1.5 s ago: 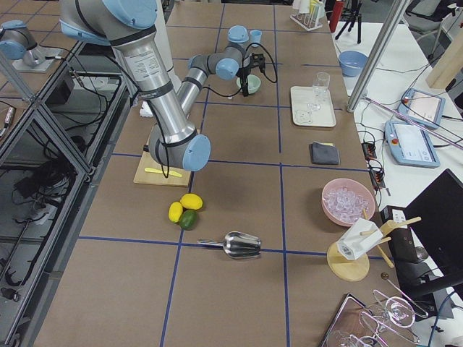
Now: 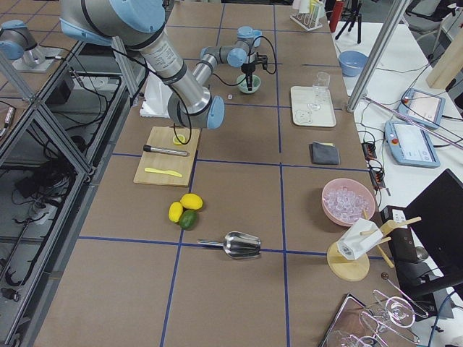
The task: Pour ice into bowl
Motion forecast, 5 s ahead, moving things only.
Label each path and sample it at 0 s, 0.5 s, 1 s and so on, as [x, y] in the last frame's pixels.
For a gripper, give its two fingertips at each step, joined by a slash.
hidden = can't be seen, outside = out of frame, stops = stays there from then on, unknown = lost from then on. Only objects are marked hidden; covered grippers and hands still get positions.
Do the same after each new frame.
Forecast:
light green bowl: [249, 84] [250, 83] [254, 94] [259, 108] [263, 121] [260, 145] [255, 170] [253, 178] [253, 178] [253, 178] hidden
robot's right gripper: [250, 89]/[250, 92] [250, 89]/[250, 89] [250, 85]/[250, 85] [258, 93]/[258, 93] [267, 127]/[268, 127] [260, 163]/[260, 163] [257, 183]/[257, 184] [257, 186]/[257, 187] [259, 178]/[264, 193] [274, 191]/[281, 211] [263, 214]/[267, 238]

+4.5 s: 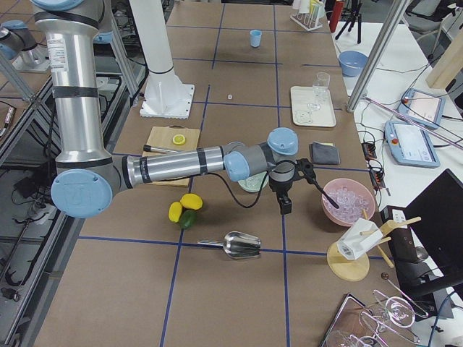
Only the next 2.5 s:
robot's right gripper: [275, 192]/[282, 213] [261, 216]/[264, 240] [251, 225]/[251, 250] [248, 225]/[248, 250] stops

